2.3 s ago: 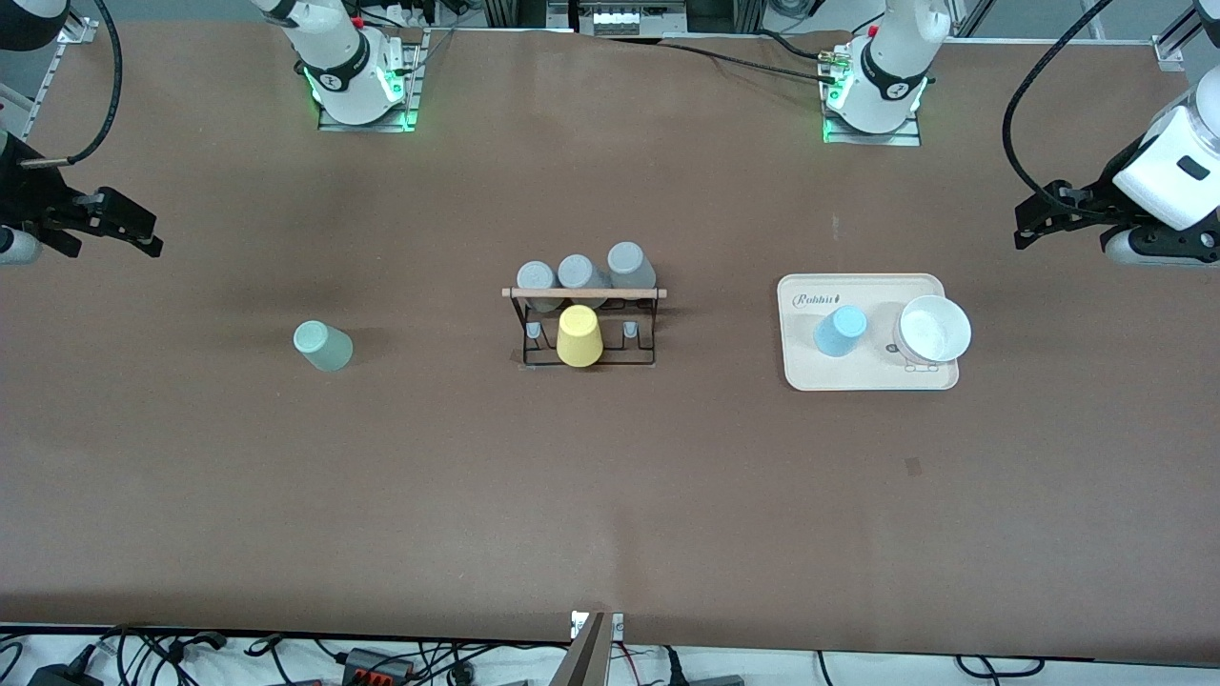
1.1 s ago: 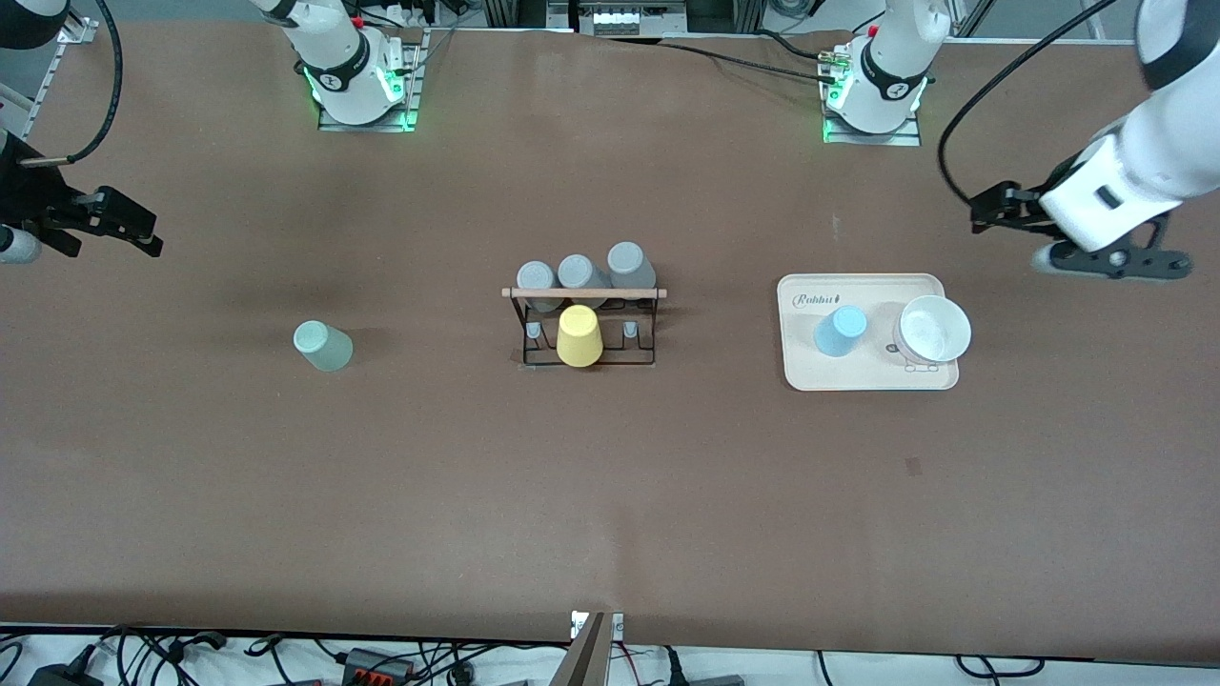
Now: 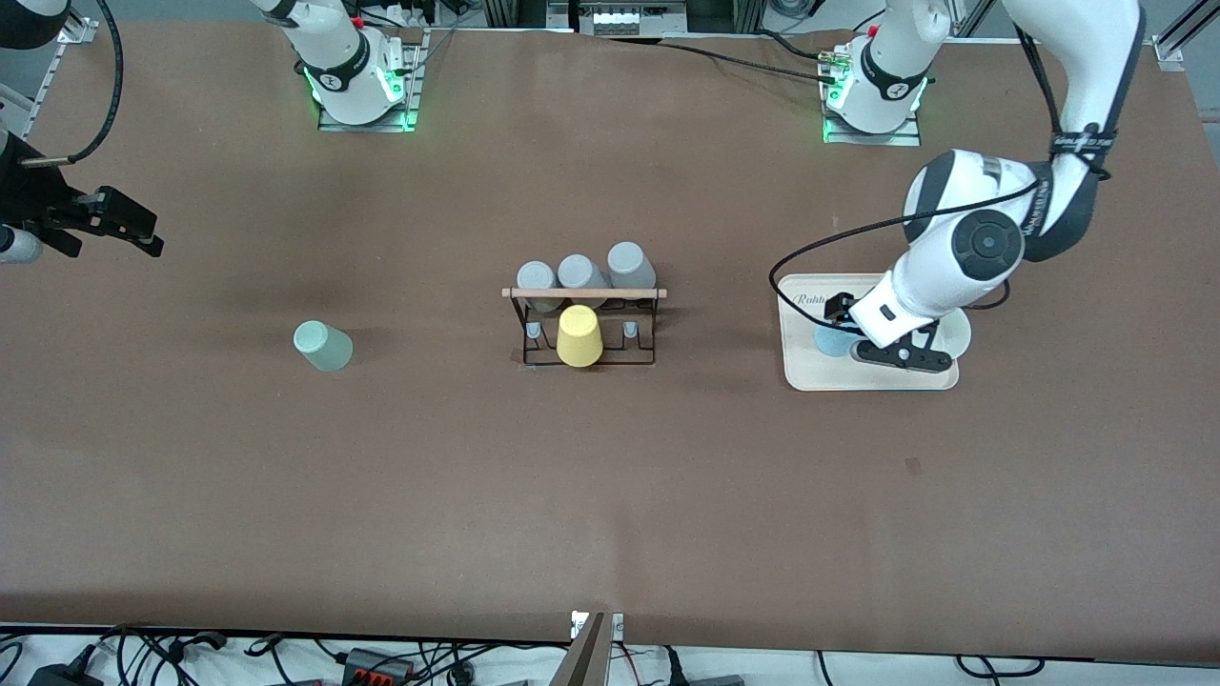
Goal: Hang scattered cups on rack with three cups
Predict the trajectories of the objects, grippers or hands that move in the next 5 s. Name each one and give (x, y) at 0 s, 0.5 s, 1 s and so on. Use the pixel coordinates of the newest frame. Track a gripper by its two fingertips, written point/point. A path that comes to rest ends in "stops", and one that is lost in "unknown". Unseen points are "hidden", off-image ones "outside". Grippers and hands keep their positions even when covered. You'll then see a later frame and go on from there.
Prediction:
blue cup: (841, 330) (840, 331) (839, 331) (802, 336) (759, 340) (714, 337) (669, 332) (630, 329) (628, 334) stops
robot's left gripper: (835, 322)/(890, 330) (823, 318)/(874, 325) (824, 323)/(863, 328) (831, 335)/(866, 340) (757, 326)/(800, 329) (629, 305)/(670, 302) (612, 308)/(652, 305) (611, 313)/(650, 310) (610, 322)/(648, 319) (607, 325)/(655, 322) (617, 332)/(676, 329)
robot's right gripper: (81, 251)/(156, 251) (81, 251)/(156, 251) (81, 251)/(156, 251) (82, 251)/(156, 251) (83, 251)/(157, 251) (96, 259)/(169, 259) (118, 270)/(188, 270) (152, 282)/(220, 279) (162, 287)/(228, 284) (169, 291)/(234, 288) (219, 314)/(279, 311)

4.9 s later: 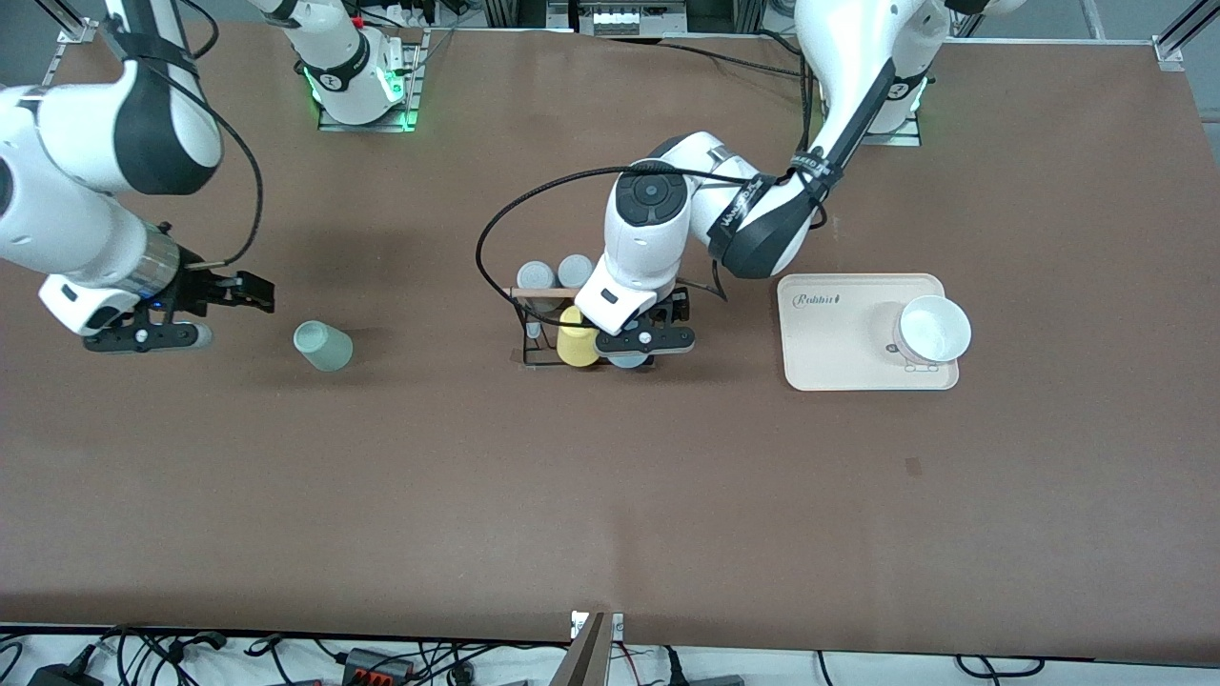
mint green cup: (324, 345) (324, 345) (324, 345) (324, 345) (324, 345) (321, 349) (316, 354) (354, 351) (455, 337) (516, 330) (529, 335)
robot's left gripper: (604, 329)/(661, 325) (752, 329)/(820, 337) (950, 297)/(1029, 305) (986, 254)/(1062, 255) (985, 268)/(1061, 264) stops
robot's right gripper: (204, 309)/(266, 306) (239, 324)/(297, 320) (265, 339)/(318, 336) (278, 343)/(329, 340) (285, 342)/(336, 340) (295, 341)/(335, 340) (292, 349)/(327, 348) (312, 347)/(353, 341) (428, 320)/(471, 316) (490, 318)/(531, 310) (499, 321)/(540, 313)

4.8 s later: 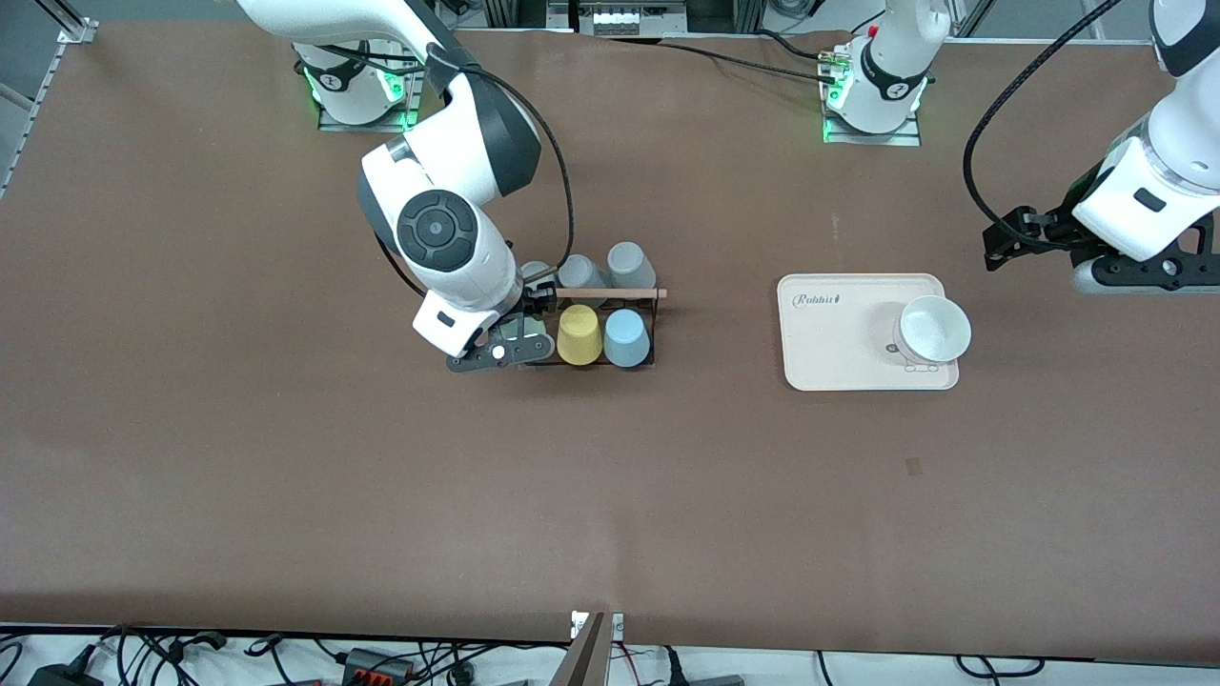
robot's right gripper: (493, 322)/(534, 315) (501, 322)/(542, 314) (507, 322)/(546, 314) (507, 327)/(546, 320) (509, 332)/(549, 325) (490, 338)/(547, 329) (394, 349)/(458, 347) (258, 350)/(327, 355) (87, 341)/(165, 340) (60, 315)/(138, 312) (97, 268)/(170, 265)

